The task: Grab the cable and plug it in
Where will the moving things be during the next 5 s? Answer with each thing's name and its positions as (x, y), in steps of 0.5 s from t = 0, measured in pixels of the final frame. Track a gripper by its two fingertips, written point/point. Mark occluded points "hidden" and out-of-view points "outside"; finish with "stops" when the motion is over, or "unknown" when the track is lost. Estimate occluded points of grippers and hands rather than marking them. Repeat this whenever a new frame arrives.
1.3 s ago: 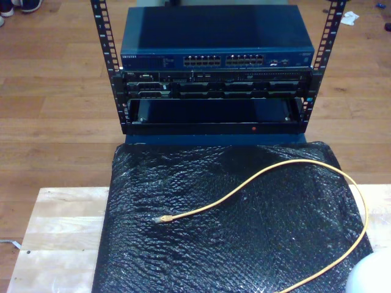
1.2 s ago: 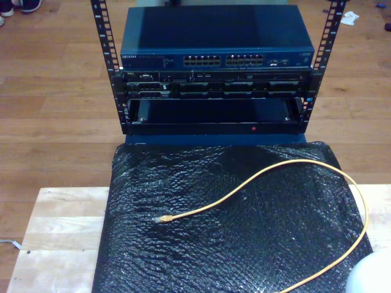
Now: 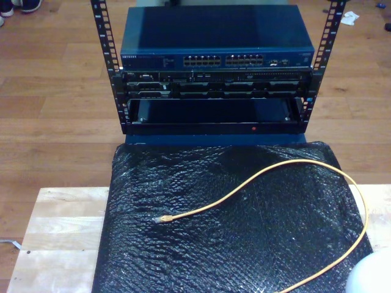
robot's left gripper: outside outside outside outside outside outside outside (39, 286)/outside (44, 291)/outside (48, 287)/outside (49, 286)/outside

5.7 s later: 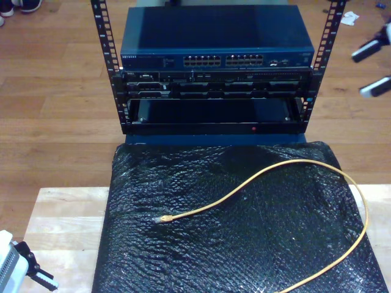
yellow ethernet cable: (290, 212) (290, 212) (290, 212) (290, 212) (290, 212) (290, 212) (290, 211) (291, 211) (291, 210) (303, 209) (318, 213)
robot's left gripper: (50, 287)/outside (50, 287)/outside (50, 287)/outside (51, 289)/outside (51, 289)/outside (51, 289)/outside (51, 289)/outside (51, 289)/outside (51, 285)/outside (51, 272)/outside (101, 238)/(84, 281)
robot's right gripper: (371, 94)/(363, 60) (293, 126)/(283, 94) (245, 171)/(236, 137) (210, 198)/(204, 163) (195, 219)/(191, 184) (183, 230)/(180, 198) (178, 221)/(176, 203) (178, 217)/(178, 208) (176, 209)/(175, 204) (205, 189)/(205, 184) (240, 172)/(239, 168)

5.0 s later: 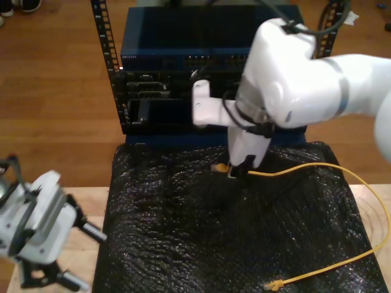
yellow ethernet cable: (317, 212) (333, 219) (338, 223) (338, 225) (337, 225) (335, 226) (334, 227) stops
robot's left gripper: (98, 241)/(80, 285) (140, 188)/(132, 226) (196, 170)/(191, 207) (217, 136)/(216, 170) (220, 137)/(219, 169) (225, 146)/(223, 172) (230, 153)/(228, 172) (230, 160)/(229, 173) (231, 166)/(230, 170) (231, 166)/(231, 170) (227, 161)/(226, 165)
robot's right gripper: (237, 172)/(237, 168) (266, 169)/(265, 164) (267, 170)/(267, 166) (264, 170)/(264, 165) (258, 169)/(258, 165) (252, 174)/(252, 170) (250, 175)/(250, 171) (250, 176)/(250, 172) (250, 176)/(250, 172) (254, 182)/(253, 152) (266, 154)/(271, 122)

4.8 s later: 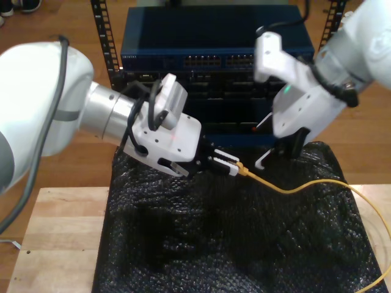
yellow ethernet cable: (335, 228) (326, 223) (316, 218) (313, 217) (310, 215) (307, 213) (304, 212) (302, 212) (301, 212) (300, 212) (299, 210)
robot's left gripper: (233, 166)/(232, 171) (214, 158)/(213, 162) (195, 148)/(194, 151) (195, 146)/(193, 148) (193, 144)/(190, 145) (189, 138)/(185, 139) (185, 131)/(181, 132) (184, 133)/(180, 134) (184, 134)/(179, 134) (183, 134)/(179, 134) (182, 130)/(177, 130)
robot's right gripper: (265, 164)/(267, 131) (268, 142)/(271, 107) (280, 136)/(277, 90) (274, 145)/(264, 91) (241, 157)/(230, 99) (225, 164)/(213, 105) (214, 160)/(202, 103) (210, 148)/(203, 106) (206, 147)/(200, 111) (204, 140)/(200, 113) (201, 140)/(198, 117)

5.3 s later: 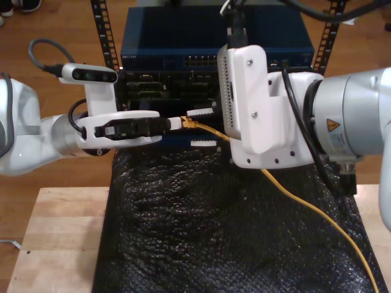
yellow ethernet cable: (298, 209) (297, 209) (297, 209) (297, 209) (297, 210) (297, 211) (297, 209) (297, 210) (296, 210) (307, 224) (327, 225)
robot's left gripper: (182, 129)/(177, 129) (182, 129)/(177, 129) (181, 129)/(177, 129) (182, 129)/(177, 129) (181, 130)/(177, 130) (181, 131)/(177, 131) (181, 132)/(177, 131) (188, 132)/(155, 129) (189, 130)/(151, 127) (183, 114)/(152, 113) (157, 87)/(133, 91)
robot's right gripper: (200, 140)/(197, 117) (198, 137)/(196, 115) (198, 133)/(196, 114) (198, 133)/(196, 116) (196, 133)/(195, 117) (194, 136)/(193, 122) (192, 133)/(191, 125) (190, 135)/(190, 128) (187, 136)/(187, 129) (185, 165)/(184, 158) (231, 165)/(231, 159)

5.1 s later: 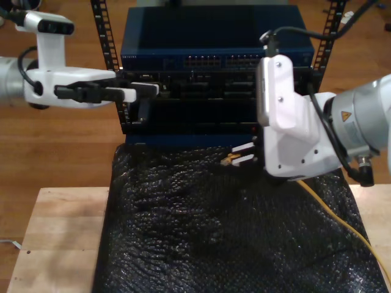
yellow ethernet cable: (331, 225) (351, 218) (360, 215) (363, 216) (364, 217) (364, 218) stops
robot's left gripper: (153, 92)/(131, 96) (127, 118)/(112, 128) (87, 145)/(75, 162) (53, 170)/(36, 195) (6, 204)/outside outside outside outside outside outside outside
robot's right gripper: (239, 163)/(239, 157) (290, 160)/(291, 155) (307, 167)/(308, 162) (310, 174)/(310, 169) (317, 179)/(318, 175) (315, 178)/(316, 173) (314, 179)/(315, 174) (315, 180)/(315, 175) stops

